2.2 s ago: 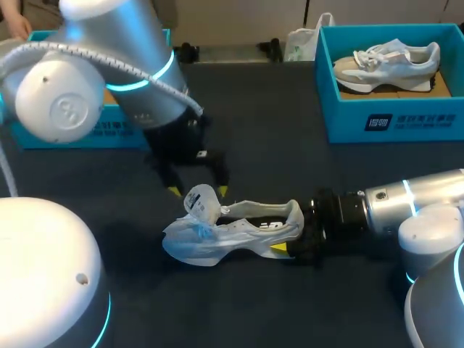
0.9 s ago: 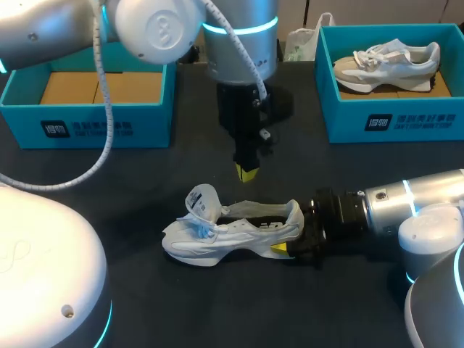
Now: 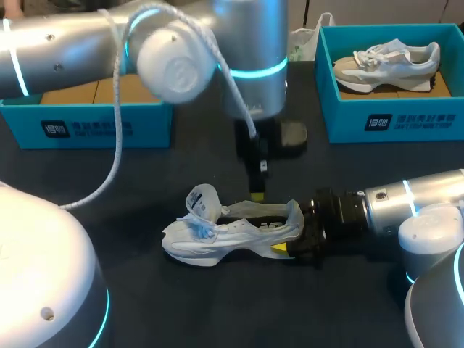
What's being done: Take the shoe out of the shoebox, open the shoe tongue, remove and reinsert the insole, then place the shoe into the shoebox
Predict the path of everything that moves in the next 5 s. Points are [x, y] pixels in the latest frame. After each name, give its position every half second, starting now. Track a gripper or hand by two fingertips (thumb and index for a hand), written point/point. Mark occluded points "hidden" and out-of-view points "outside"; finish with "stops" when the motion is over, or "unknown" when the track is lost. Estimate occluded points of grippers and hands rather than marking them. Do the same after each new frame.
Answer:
human hand: [23, 22]/[17, 28] [26, 26]/[20, 33] [26, 33]/[19, 40] [27, 33]/[20, 42] [27, 35]/[20, 43] [26, 33]/[20, 47] [36, 12]/[30, 18] outside outside outside outside
robot's left gripper: [258, 198]/[258, 199] [261, 206]/[261, 207] [268, 216]/[268, 216] [268, 220]/[268, 220] [264, 229]/[264, 229] [246, 236]/[246, 236] [244, 233]/[243, 245] [245, 232]/[245, 246] [245, 226]/[245, 238] [245, 225]/[245, 230] [244, 223]/[245, 226]

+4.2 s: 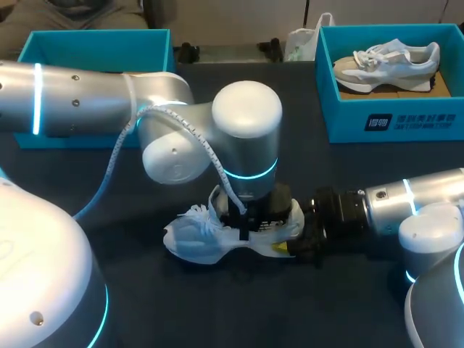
blue and black insole: [238, 229] [238, 227] [238, 225] [238, 224] [241, 221] [243, 219] hidden hidden hidden hidden hidden
robot's left gripper: [245, 224]/[244, 236] [245, 224]/[245, 227] [244, 221]/[244, 224] [242, 215]/[242, 218] [250, 209]/[250, 211] [260, 198]/[260, 223] [264, 206]/[266, 224] [272, 213]/[276, 232] [273, 209]/[278, 228] [275, 206]/[280, 225] [271, 209]/[276, 224]

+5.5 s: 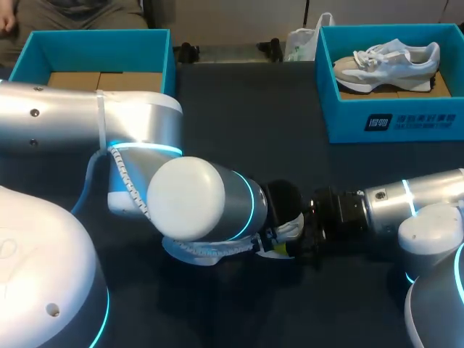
blue and black insole: hidden [247, 216] [248, 214] [249, 215] [249, 215] [249, 215] [249, 215] [249, 215] [252, 212] [262, 200] [273, 179]
robot's left gripper: [273, 214]/[274, 217] [276, 208]/[277, 210] [280, 202]/[281, 203] [276, 197]/[286, 219] [271, 201]/[282, 221] [265, 200]/[278, 221] [266, 200]/[276, 218] [267, 204]/[275, 217] [275, 208]/[276, 210] [285, 193]/[286, 195] [298, 179]/[299, 181]

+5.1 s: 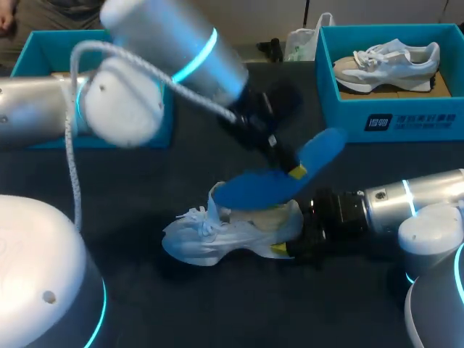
blue and black insole: [276, 175] [269, 158] [266, 146] [255, 142] [234, 133] [219, 121] [212, 118] [206, 119] stops
robot's left gripper: [301, 173]/[302, 175] [289, 157]/[289, 157] [292, 142]/[292, 143] [270, 136]/[270, 137] [247, 111]/[246, 112] [233, 110]/[232, 110] [218, 102]/[218, 103] stops
robot's right gripper: [271, 248]/[271, 221] [271, 248]/[271, 221] [271, 248]/[271, 222] [271, 248]/[271, 222] [271, 248]/[271, 222] [271, 248]/[271, 222] [271, 248]/[271, 222] [271, 248]/[271, 222] [273, 250]/[272, 219] [284, 245]/[283, 215] [288, 232]/[287, 202]

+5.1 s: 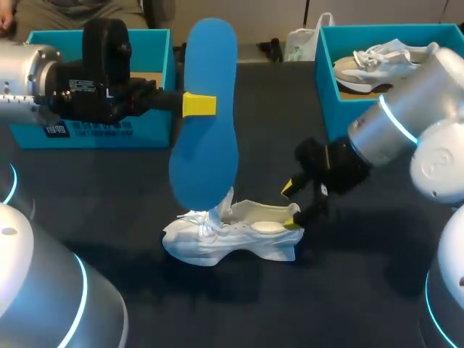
white sneaker: [233, 233] [233, 233] [233, 233] [233, 233] [233, 233] [233, 233] [233, 233] [233, 233] [233, 233] [231, 220] [235, 214]
robot's right gripper: [286, 228]/[285, 199] [277, 223]/[280, 194] [272, 225]/[275, 194] [276, 227]/[279, 195] [269, 214]/[270, 183] [259, 220]/[258, 190] [260, 225]/[258, 198] [259, 217]/[259, 212] [259, 215]/[259, 214] [257, 214]/[257, 213] [262, 216]/[263, 215]

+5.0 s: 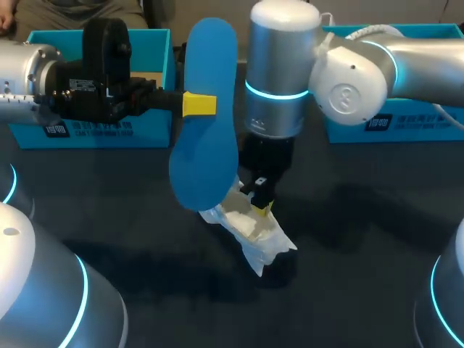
white sneaker: [235, 214] [241, 213] [247, 218] [252, 222] [256, 225] stops
blue and black insole: [205, 119] [205, 119] [205, 119] [205, 119] [205, 119] [205, 119] [205, 119] [205, 119] [205, 119] [205, 114] [205, 102]
robot's right gripper: [262, 216]/[263, 215] [260, 223]/[261, 222] [262, 229]/[264, 229] [266, 235]/[268, 235] [272, 238]/[274, 238] [263, 236]/[280, 238] [268, 222]/[299, 230] [270, 192]/[295, 202] [286, 165]/[301, 179] [294, 137]/[305, 159] [296, 121]/[303, 148]

